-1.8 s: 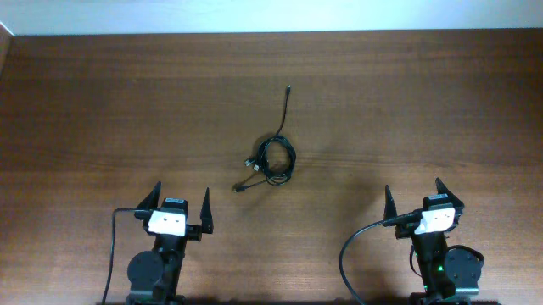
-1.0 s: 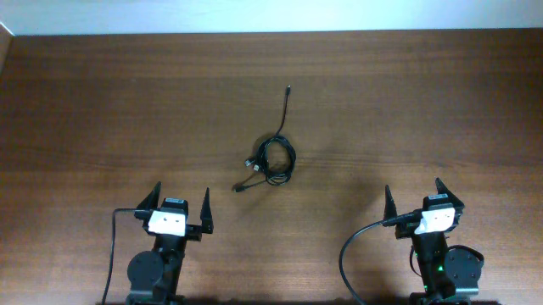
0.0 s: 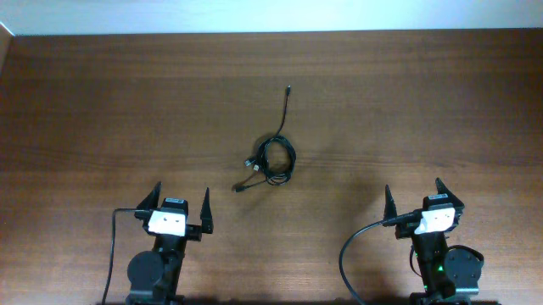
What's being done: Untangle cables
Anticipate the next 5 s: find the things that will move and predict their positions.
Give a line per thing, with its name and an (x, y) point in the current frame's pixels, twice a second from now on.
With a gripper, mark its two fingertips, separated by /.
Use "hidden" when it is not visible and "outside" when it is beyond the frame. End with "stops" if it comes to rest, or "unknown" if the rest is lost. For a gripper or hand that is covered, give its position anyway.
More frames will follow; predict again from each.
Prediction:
robot's left gripper: (160, 184)/(205, 189) (160, 184)/(205, 189) (160, 184)/(205, 189) (160, 184)/(205, 189) (137, 173)/(192, 178) (86, 203)/(166, 215) (72, 169)/(162, 202) (169, 123)/(219, 138) (226, 145)/(226, 145) (252, 160)/(258, 161) (258, 156)/(263, 156)
robot's right gripper: (389, 186)/(435, 180) (389, 186)/(435, 180) (389, 186)/(435, 180) (389, 186)/(435, 180) (397, 178)/(446, 172) (423, 209)/(496, 189) (452, 255)/outside (378, 173)/(414, 154) (362, 153)/(384, 158) (343, 157)/(364, 161) (328, 173)/(349, 177)

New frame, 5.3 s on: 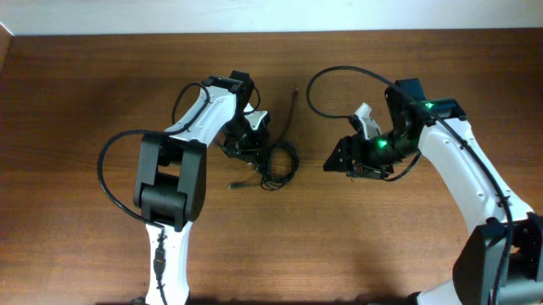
black cable bundle: (277, 162) (285, 167) (305, 166) (304, 164) (302, 163) (300, 162) (296, 160) stops
robot's left gripper: (262, 163)/(262, 163) (271, 166)/(271, 166) (293, 160)/(293, 160) (290, 155)/(290, 155) (290, 155)/(290, 155) (288, 154)/(288, 154) (282, 153)/(282, 153) stops
robot's right gripper: (325, 168)/(346, 173) (326, 170)/(341, 179) (324, 167)/(335, 178) (318, 141)/(330, 157) (299, 141)/(307, 151) (298, 142)/(307, 153) (301, 138)/(309, 149) (298, 139)/(304, 147) (298, 138)/(304, 147) (299, 145)/(299, 146) (300, 139)/(300, 139)

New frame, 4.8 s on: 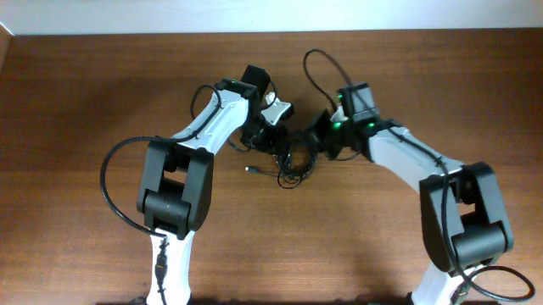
black cable bundle: (296, 158) (296, 158) (292, 156) (292, 156) (281, 150) (281, 150) (279, 151) (277, 152) (275, 153) (276, 155) (270, 157)
robot's left gripper: (282, 152)/(282, 152) (282, 152)/(282, 152) (277, 151)/(277, 151) (273, 150)/(281, 151) (265, 149)/(265, 149) stops
robot's right gripper: (297, 137)/(297, 137) (294, 139)/(304, 152) (294, 148)/(303, 156) (295, 155)/(304, 162) (282, 148)/(291, 156) (302, 148)/(312, 156) (275, 176)/(275, 176) (275, 170)/(289, 179) (277, 141)/(295, 151) (292, 157)/(296, 159) (278, 172)/(278, 172)

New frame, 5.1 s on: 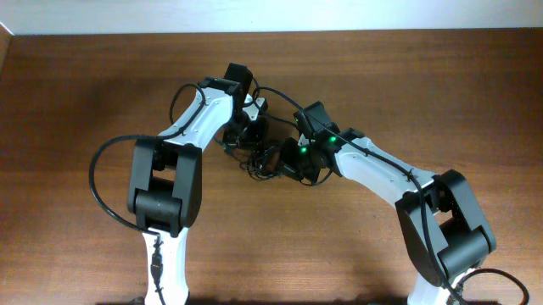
black cable bundle: (268, 158) (271, 158) (273, 159) (269, 162) (268, 161) (269, 161) (269, 158) (268, 156) (271, 156) (275, 153) (279, 149)
robot's right gripper: (276, 169)/(278, 170) (286, 155)/(303, 164) (291, 161)/(307, 170) (272, 178)/(280, 181) (267, 163)/(280, 166) (265, 150)/(274, 156) (266, 146)/(270, 150) (262, 151)/(267, 155) (274, 154)/(274, 154) (276, 140)/(276, 140) (318, 145)/(318, 145)

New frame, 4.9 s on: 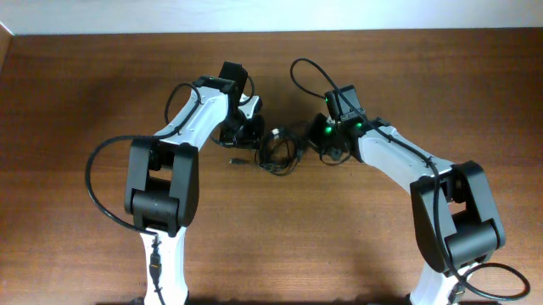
black cable bundle: (279, 149) (279, 146) (279, 143) (278, 141) (277, 142) (277, 143) (277, 144) (278, 144) (280, 144) (288, 148) (300, 155)
robot's left gripper: (258, 147)/(258, 147) (258, 147)/(258, 147) (258, 147)/(258, 147) (254, 148)/(256, 147) (253, 145)/(271, 143) (260, 147)/(264, 147) (262, 147)/(262, 147) (246, 143)/(247, 143) (239, 145)/(256, 142) stops
robot's right gripper: (309, 140)/(309, 140) (316, 132)/(317, 132) (316, 112)/(328, 125) (301, 152)/(307, 156) (302, 155)/(305, 156) (291, 152)/(294, 154) (282, 159)/(290, 162) (314, 174)/(316, 175) (319, 143)/(333, 146) (294, 156)/(310, 158) (303, 169)/(313, 170)

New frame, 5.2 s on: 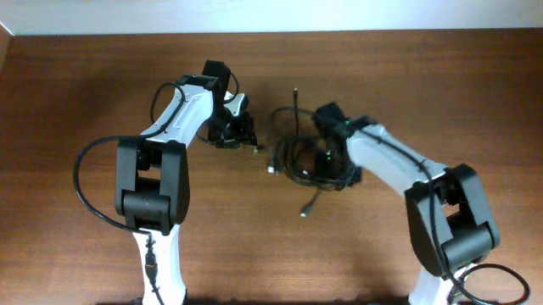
robot's left gripper: (240, 146)/(256, 143) (237, 147)/(250, 144) (221, 147)/(245, 139) (221, 148)/(246, 139) (222, 149)/(248, 139) (255, 143)/(273, 143) (251, 146)/(267, 149) (256, 147)/(273, 152) (262, 155)/(263, 155) (252, 152)/(264, 156) (257, 151)/(278, 163)
robot's right gripper: (325, 181)/(339, 182) (287, 145)/(304, 146) (269, 168)/(285, 169) (240, 171)/(259, 171) (262, 149)/(288, 155) (291, 152)/(324, 160) (307, 149)/(342, 158) (320, 173)/(356, 182) (321, 170)/(356, 180) (319, 167)/(354, 174) (319, 168)/(354, 174)

